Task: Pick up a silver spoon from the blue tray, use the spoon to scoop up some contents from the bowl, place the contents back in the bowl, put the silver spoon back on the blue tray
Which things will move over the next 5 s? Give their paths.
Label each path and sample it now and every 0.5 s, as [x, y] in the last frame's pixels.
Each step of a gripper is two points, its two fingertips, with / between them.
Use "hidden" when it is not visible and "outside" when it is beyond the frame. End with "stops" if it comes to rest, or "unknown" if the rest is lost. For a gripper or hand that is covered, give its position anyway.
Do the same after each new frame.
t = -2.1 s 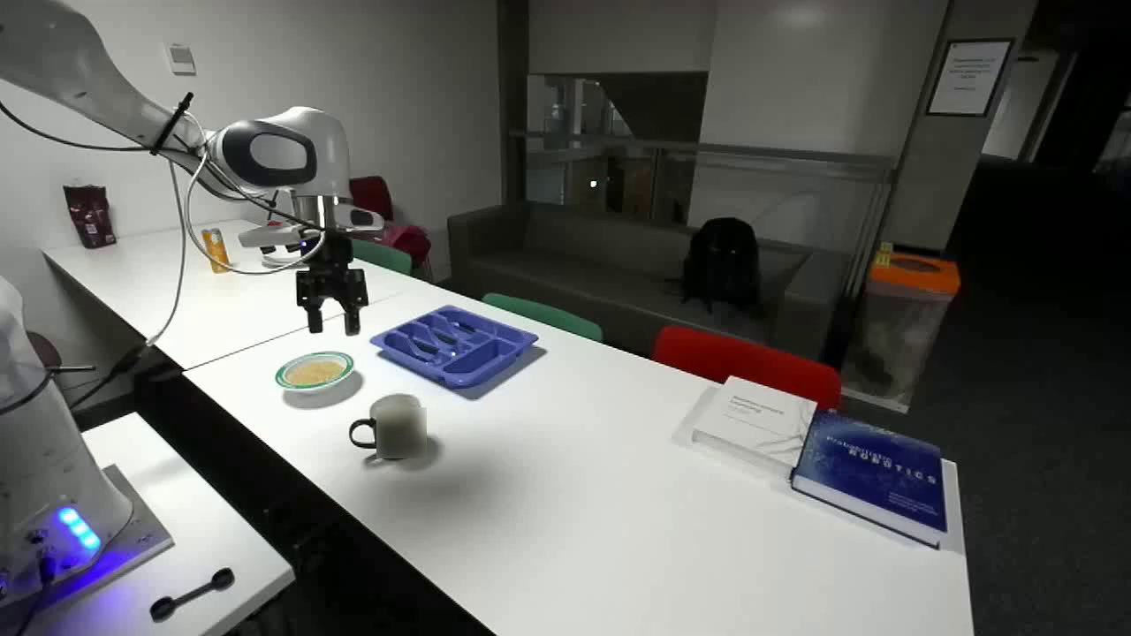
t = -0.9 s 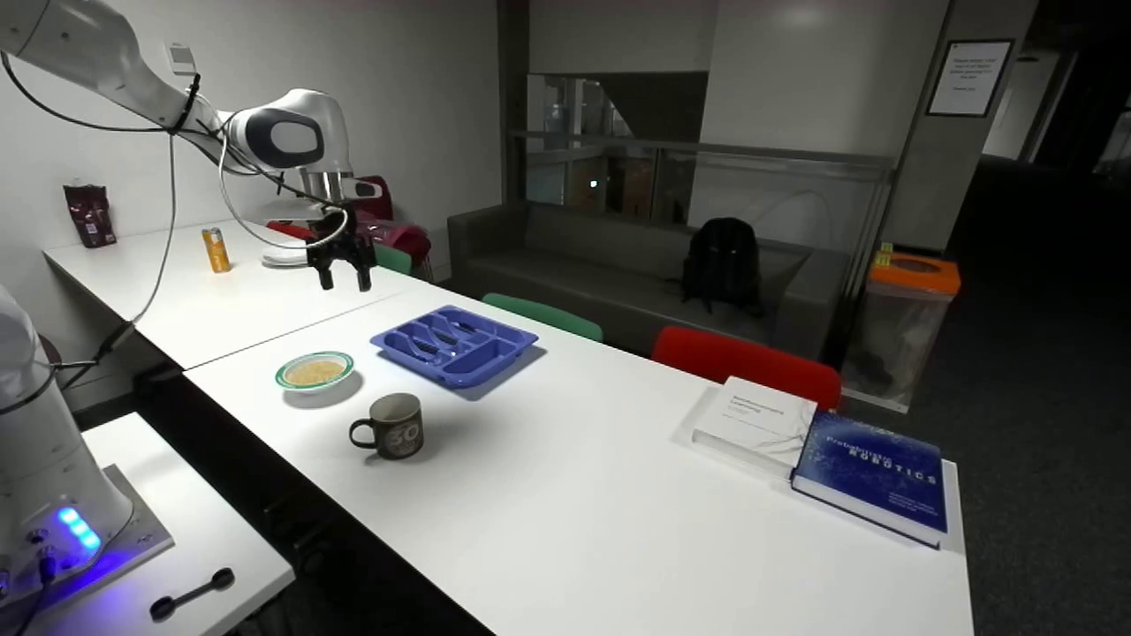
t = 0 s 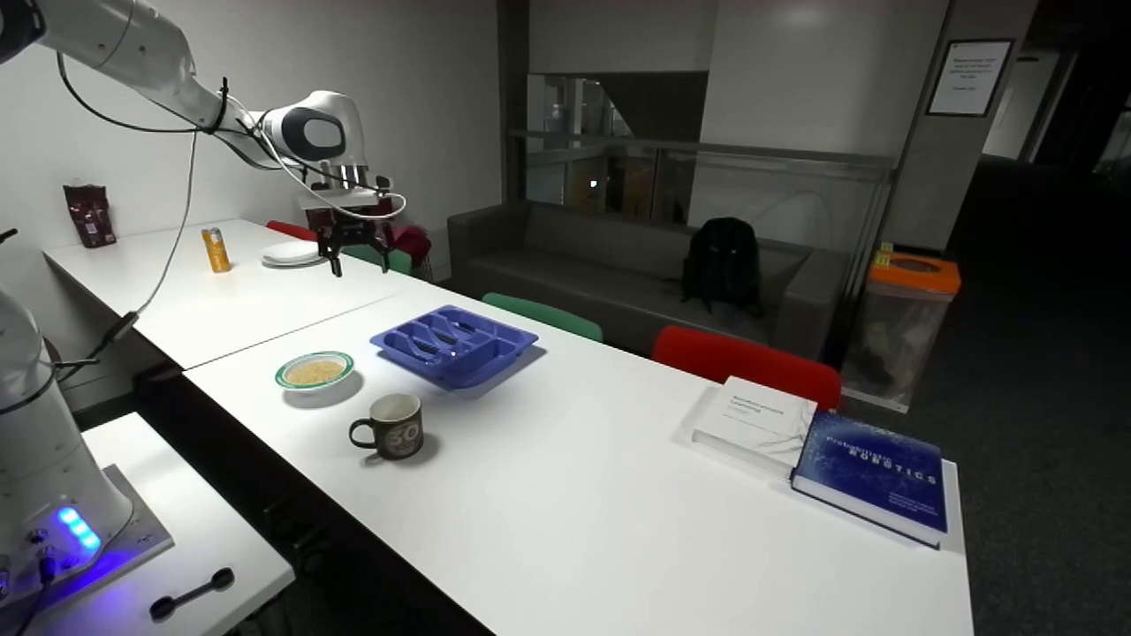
gripper: [386, 274]/[343, 278] [391, 275]/[349, 282] [408, 269]/[371, 279] [425, 283]/[393, 291] [425, 283]/[393, 292] [425, 283]/[393, 292] [425, 283]/[393, 292] [425, 283]/[393, 292] [429, 298]/[399, 309] [439, 306]/[412, 320] [440, 318]/[415, 332]

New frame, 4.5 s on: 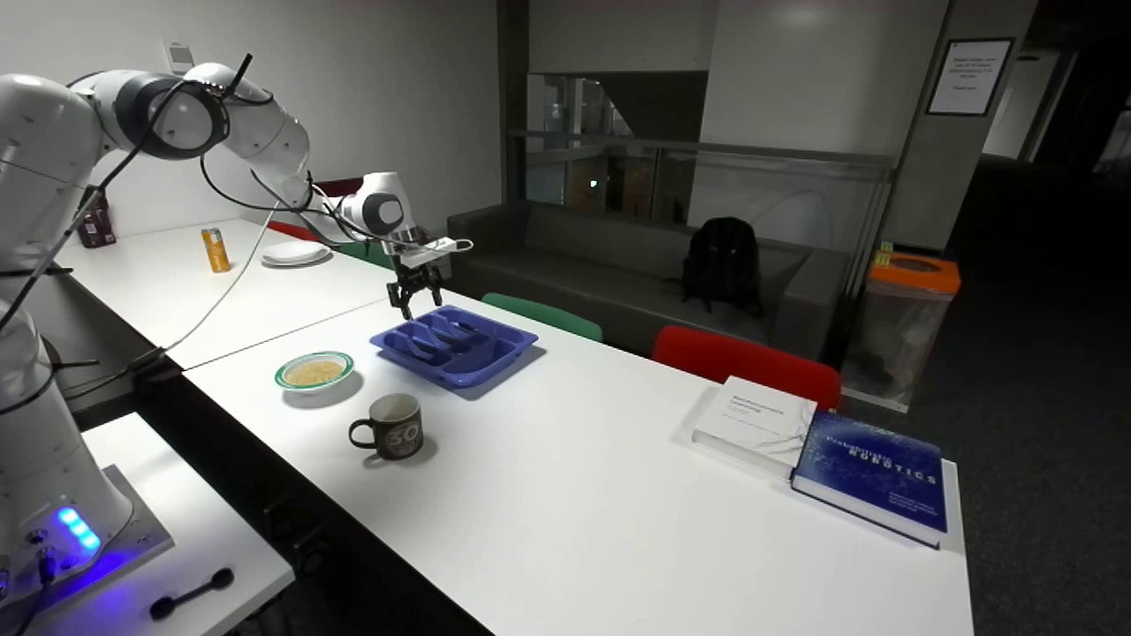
gripper: [439, 307]/[412, 321] [440, 318]/[415, 332] [435, 316]/[410, 330] [439, 323]/[413, 336] [442, 336]/[416, 348] [441, 342]/[422, 351] [439, 346]/[423, 353] [440, 351]/[429, 355] [440, 351]/[433, 354] [427, 348]/[424, 349] [423, 345]/[419, 346]

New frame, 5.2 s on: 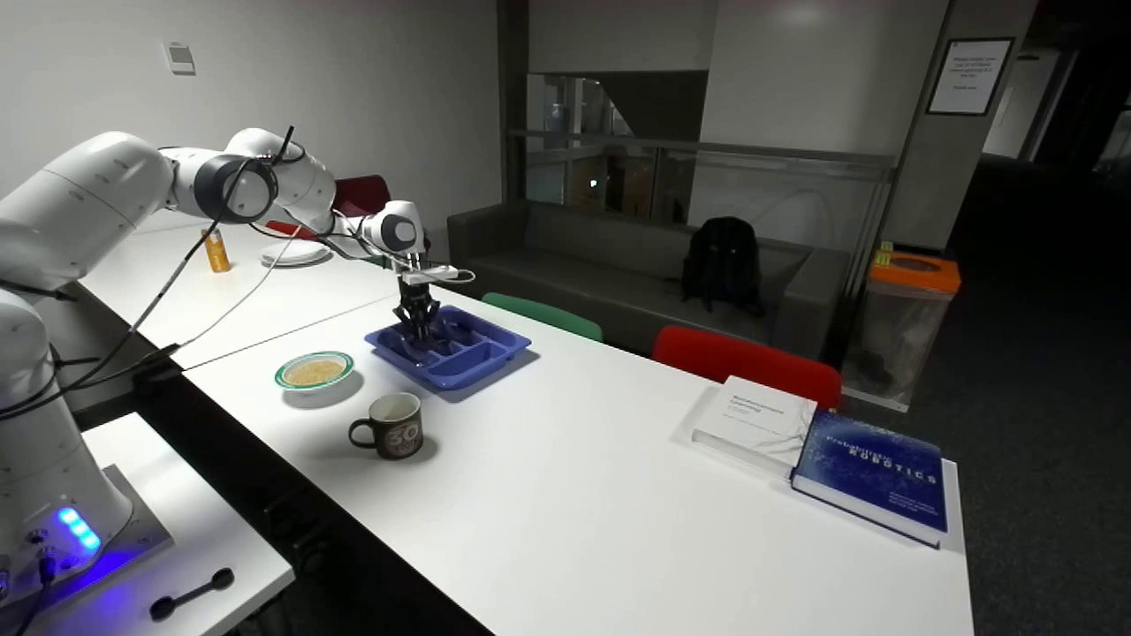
silver spoon: [422, 341] [424, 316] [390, 314] [349, 333] [331, 337] stops
gripper: [426, 340]/[422, 341] [426, 316]/[422, 317] [391, 311]/[387, 313] [349, 327]/[344, 328] [331, 334]/[326, 335] stops

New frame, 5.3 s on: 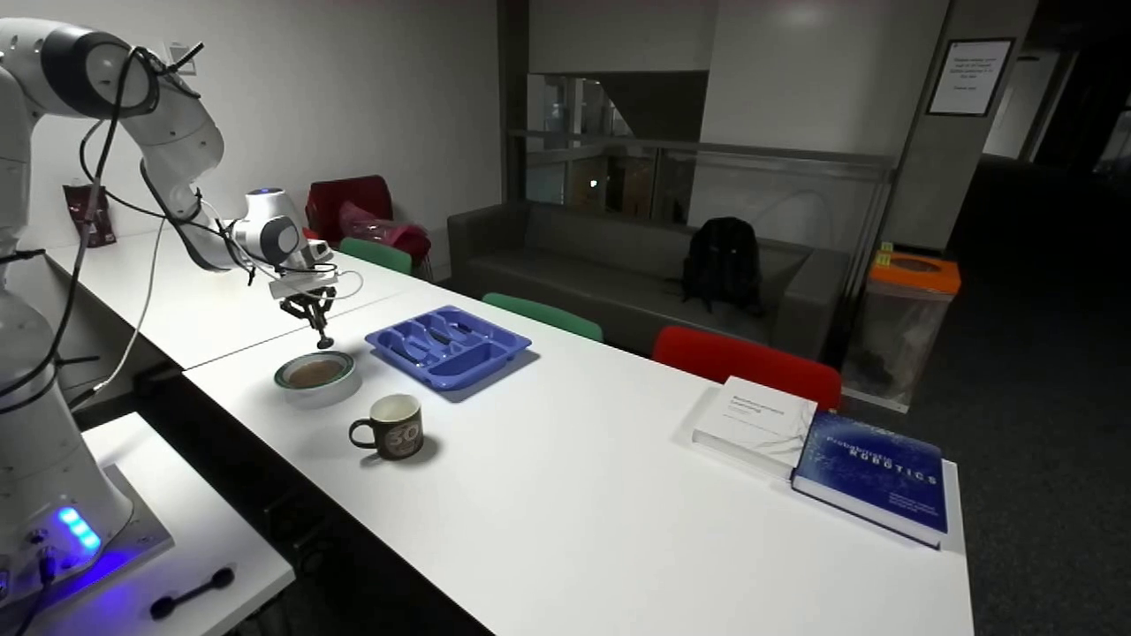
silver spoon: [322, 336] [317, 331] [312, 333] [312, 330] [315, 319] [319, 313] [318, 326] [306, 341] [300, 346] stops
gripper: [324, 327]/[319, 328] [317, 318]/[312, 320] [312, 318]/[307, 320] [308, 313]/[303, 315] [308, 299]/[303, 301] [311, 291]/[306, 294] [311, 305]/[306, 307] [297, 321]/[292, 323] [292, 326]/[287, 329] stops

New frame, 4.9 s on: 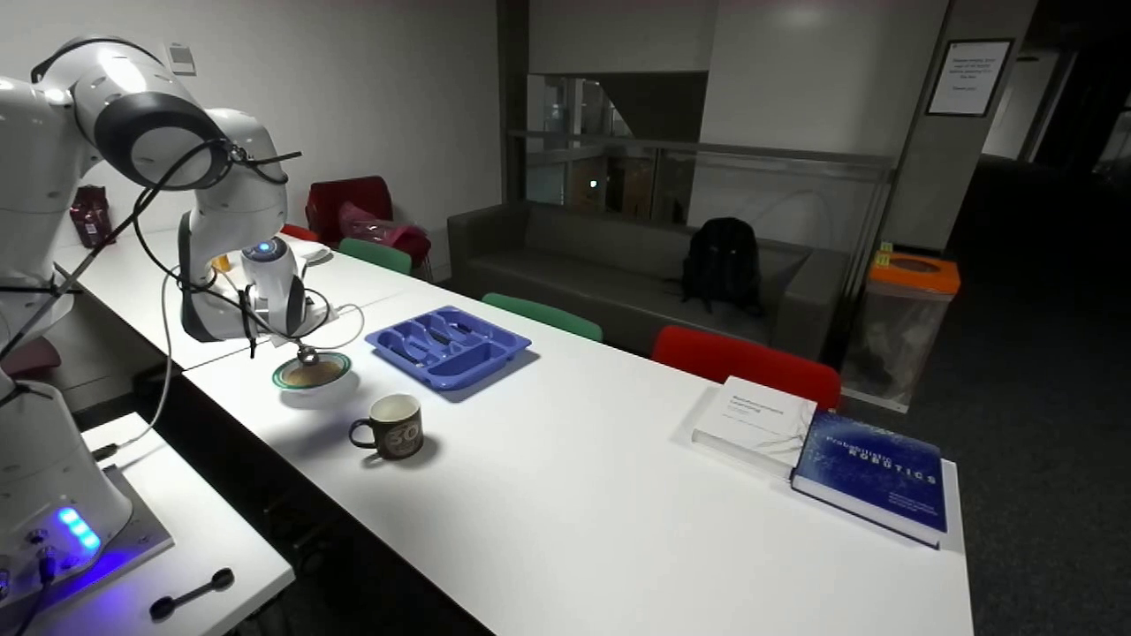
gripper: [293, 328]/[287, 331] [294, 330]/[289, 332] [294, 333]/[289, 335] [293, 335]/[288, 337] [295, 336]/[290, 338] [298, 343]/[293, 346] [297, 349]/[292, 352] [298, 352]/[293, 355] [302, 350]/[297, 351] stops

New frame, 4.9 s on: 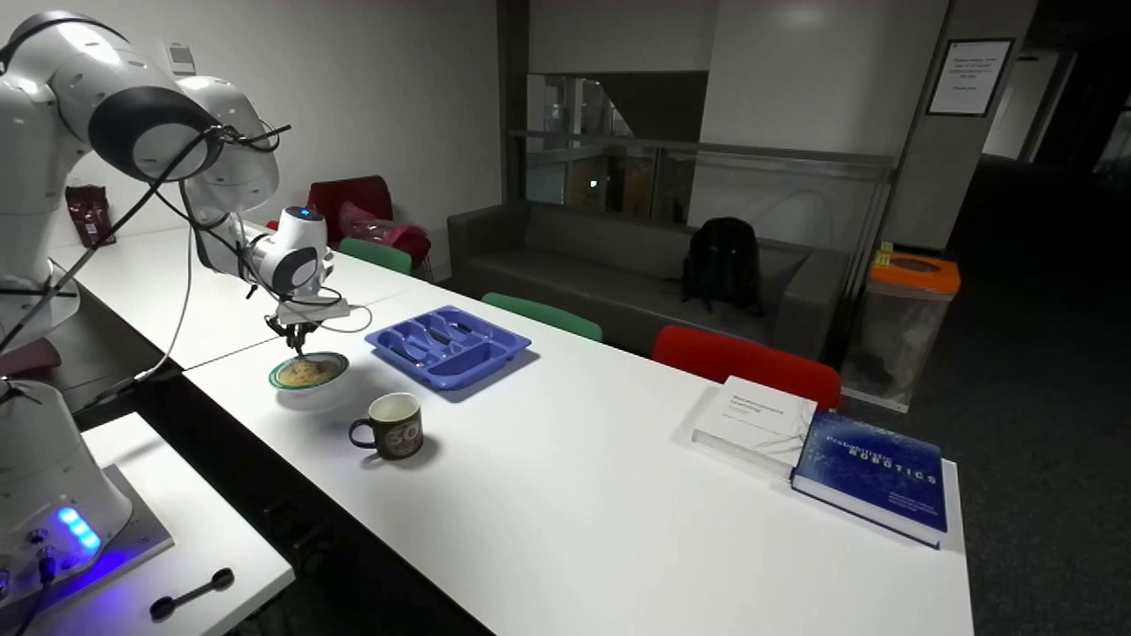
silver spoon: [300, 360] [303, 360] [306, 359] [308, 359] [310, 358] [313, 355] [313, 353] [316, 347] [314, 342] [306, 338] [300, 334]
gripper: [300, 346]/[294, 347] [299, 343]/[294, 344] [304, 346]/[298, 347] [307, 348]/[301, 349] [310, 350]/[304, 351] [313, 348]/[307, 350] [313, 346]/[308, 348] [315, 337]/[309, 339] [311, 334]/[306, 335] [305, 329]/[299, 331] [299, 323]/[293, 325]

